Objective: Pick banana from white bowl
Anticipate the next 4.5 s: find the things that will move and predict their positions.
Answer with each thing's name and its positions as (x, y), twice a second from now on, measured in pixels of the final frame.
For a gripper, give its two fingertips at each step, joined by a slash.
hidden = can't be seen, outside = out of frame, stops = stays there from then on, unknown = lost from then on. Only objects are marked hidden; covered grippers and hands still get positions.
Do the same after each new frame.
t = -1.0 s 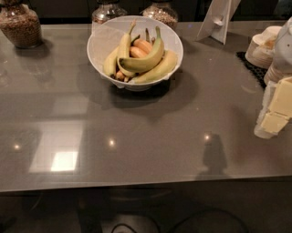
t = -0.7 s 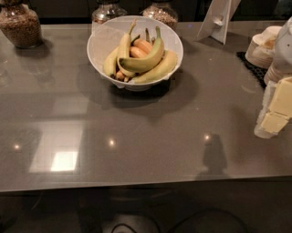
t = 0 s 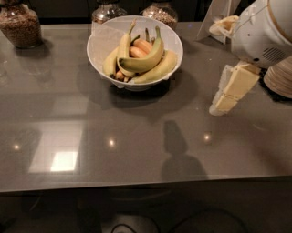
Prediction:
curved yellow-green banana: (147, 59) (147, 59) (147, 59) (147, 59) (147, 59) (147, 59) (147, 59) (147, 58) (149, 54) (151, 50)
robot gripper: (214, 112)/(212, 30) (168, 89)/(168, 9) (155, 86)/(153, 8) (152, 87)/(149, 16) (142, 85)/(144, 32) (135, 80)/(137, 40) (131, 77)/(133, 46) (129, 73)/(132, 49) (130, 68)/(133, 47) (130, 66)/(134, 45)

